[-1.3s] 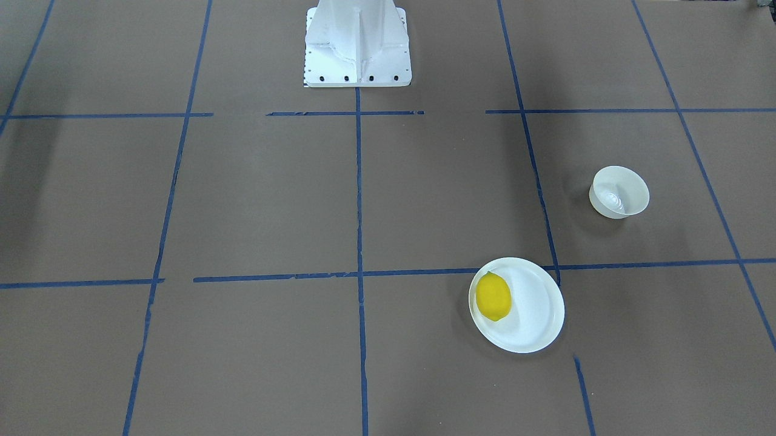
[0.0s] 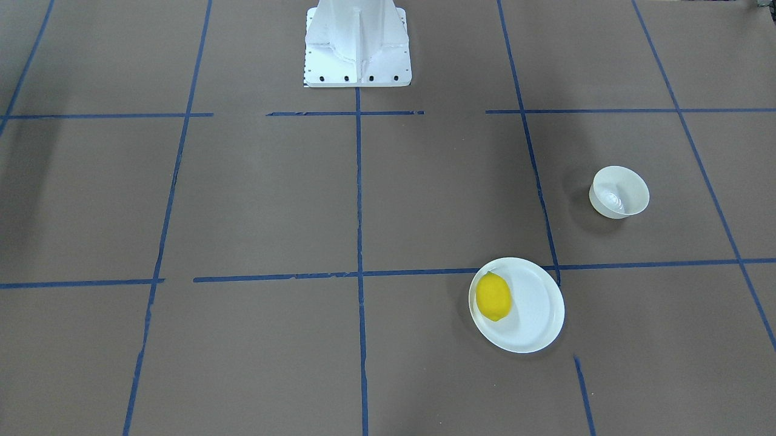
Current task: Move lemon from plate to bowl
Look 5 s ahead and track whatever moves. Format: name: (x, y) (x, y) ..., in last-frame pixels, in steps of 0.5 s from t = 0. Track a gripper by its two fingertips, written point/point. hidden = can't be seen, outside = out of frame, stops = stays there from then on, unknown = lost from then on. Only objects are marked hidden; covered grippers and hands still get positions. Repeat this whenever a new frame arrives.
yellow lemon: (493, 297) (493, 297) (493, 297) (493, 297) (493, 297) (493, 297) (512, 293) (541, 287) (571, 281) (622, 227) (668, 171)
robot's left gripper: outside (759, 201)/(707, 190) (639, 258)/(588, 256) (571, 286)/(523, 289) (525, 299)/(480, 304) (512, 295)/(469, 301) (512, 298)/(470, 303) (511, 301)/(481, 305) (566, 290)/(532, 292) (649, 224)/(612, 220) (680, 173)/(646, 170)

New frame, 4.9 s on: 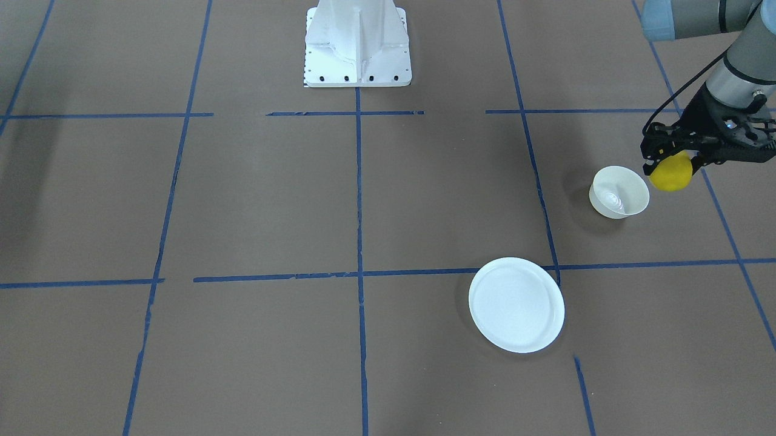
yellow lemon: (671, 171) (648, 176) (627, 182) (622, 190) (618, 192) stops
robot's left gripper: (680, 175)/(645, 172) (660, 170)/(630, 169) (631, 186)/(604, 185) (625, 194)/(599, 194) (631, 194)/(595, 193) (650, 191)/(611, 189) outside/(727, 167) outside outside outside outside

